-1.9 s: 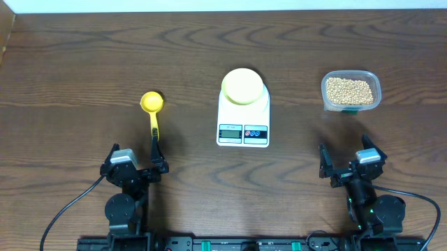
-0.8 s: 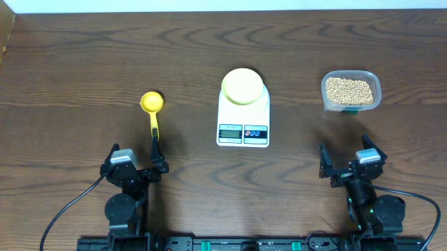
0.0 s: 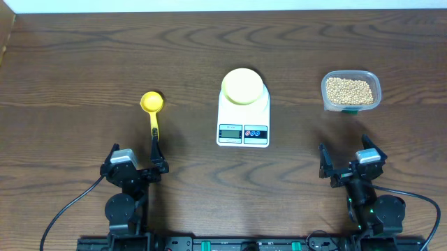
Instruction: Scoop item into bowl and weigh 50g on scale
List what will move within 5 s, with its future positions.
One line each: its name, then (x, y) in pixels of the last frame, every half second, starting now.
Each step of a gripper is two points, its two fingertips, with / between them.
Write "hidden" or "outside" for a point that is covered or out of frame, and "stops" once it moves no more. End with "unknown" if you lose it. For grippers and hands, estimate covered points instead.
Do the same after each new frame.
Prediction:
robot's left gripper: (119, 144)/(154, 139) (126, 142)/(161, 140) (134, 133)/(169, 135) (137, 115)/(172, 115) (134, 97)/(169, 96) (113, 82)/(151, 78) (84, 84)/(121, 72) (97, 89)/(129, 77) (107, 94)/(131, 86) (119, 102)/(141, 96) (130, 100)/(150, 96)

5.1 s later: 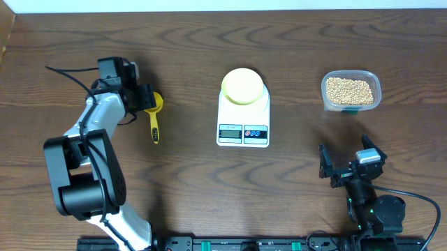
yellow measuring scoop: (152, 111) (156, 110) (145, 78) (138, 53) (143, 52) (155, 49) (175, 47) (196, 47) (206, 49) (215, 51) (221, 53)
robot's left gripper: (133, 99)/(153, 96) (144, 102)/(147, 102) (127, 63)/(128, 62) (125, 53)/(126, 52) (129, 53)/(129, 52) (133, 50)/(133, 49) (166, 48)/(167, 47) (184, 51)/(184, 50) (195, 55)/(195, 53) (202, 56)/(202, 55) (212, 58)/(212, 57)
robot's right gripper: (322, 144)/(360, 136) (322, 144)/(360, 136) (322, 144)/(360, 136) (322, 144)/(360, 136) (326, 141)/(366, 134) (318, 129)/(357, 115) (296, 63)/(325, 42) (281, 51)/(300, 29) (255, 46)/(268, 46) (243, 52)/(253, 51) (237, 56)/(244, 55)

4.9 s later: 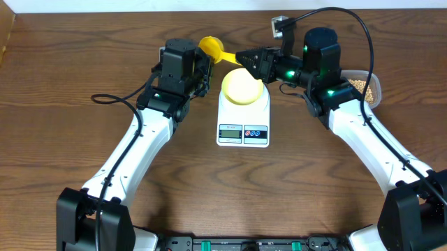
yellow measuring scoop: (220, 53) (223, 54) (223, 54) (223, 54) (241, 49) (296, 38) (319, 36) (328, 38) (328, 42) stops
robot's left gripper: (210, 58)/(210, 57) (214, 59)/(214, 57) (214, 59)/(214, 57) (214, 65)/(216, 51) (210, 73)/(215, 41) (191, 59)/(216, 42) (216, 83)/(217, 83) (233, 117)/(234, 117) (234, 127)/(235, 128) (236, 131)/(236, 132) (250, 127)/(250, 128)
robot's right gripper: (237, 56)/(244, 55) (237, 56)/(243, 56) (235, 59)/(239, 58) (237, 59)/(237, 59) (255, 54)/(255, 54) (308, 43)/(308, 43) (336, 40)/(336, 40) (336, 44)/(336, 44) (336, 47)/(336, 47) stops

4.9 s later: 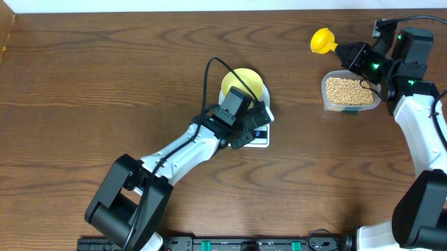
yellow measuring scoop: (330, 45) (330, 46) (330, 46) (330, 47) (330, 48) (330, 49) (330, 49) (332, 49) (337, 48) (342, 47) (342, 47)
robot's left gripper: (249, 125)/(249, 126) (250, 127)/(250, 128) (249, 128)/(249, 130) (249, 131)/(249, 132) (251, 131)/(251, 132) (251, 131)/(251, 132) (252, 126)/(252, 127) (248, 109)/(248, 110) (210, 91)/(211, 92) (211, 98)/(212, 99) (205, 114)/(206, 115)
robot's right gripper: (337, 49)/(337, 49) (337, 50)/(337, 50) (337, 50)/(337, 50) (338, 51)/(338, 51) (337, 52)/(337, 52) (337, 53)/(337, 53) (337, 52)/(337, 52) (337, 52)/(337, 52) (345, 50)/(345, 50) stops

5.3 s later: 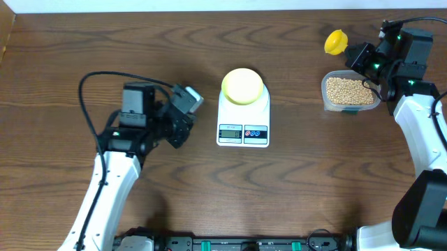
yellow measuring scoop: (342, 47) (342, 47) (341, 53) (339, 59) (355, 55) (372, 62) (367, 66) (368, 71) (377, 76) (374, 79) (367, 82)
robot's left gripper: (195, 116)/(195, 117) (185, 106)/(208, 130) (182, 107)/(204, 132) stops
robot's right gripper: (347, 49)/(347, 49) (347, 49)/(347, 49) (347, 50)/(347, 50) (345, 60)/(345, 60) (361, 57)/(361, 57) (377, 61)/(377, 61) (375, 61)/(375, 61) (371, 65)/(371, 65) (379, 73)/(379, 73) (381, 75)/(381, 75) (359, 75)/(359, 75)

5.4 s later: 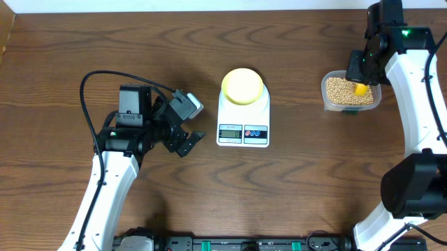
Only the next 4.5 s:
yellow measuring scoop: (361, 84) (365, 83) (358, 86) (355, 84) (359, 88) (365, 85) (352, 75) (327, 58) (301, 42) (267, 52)
robot's right gripper: (362, 77)/(362, 77) (364, 77)/(364, 77) (354, 83)/(354, 83) (354, 83)/(354, 83) (364, 86)/(364, 86) (376, 85)/(376, 85) (372, 78)/(372, 78) (357, 53)/(357, 53) (316, 44)/(316, 44) (282, 53)/(282, 53)

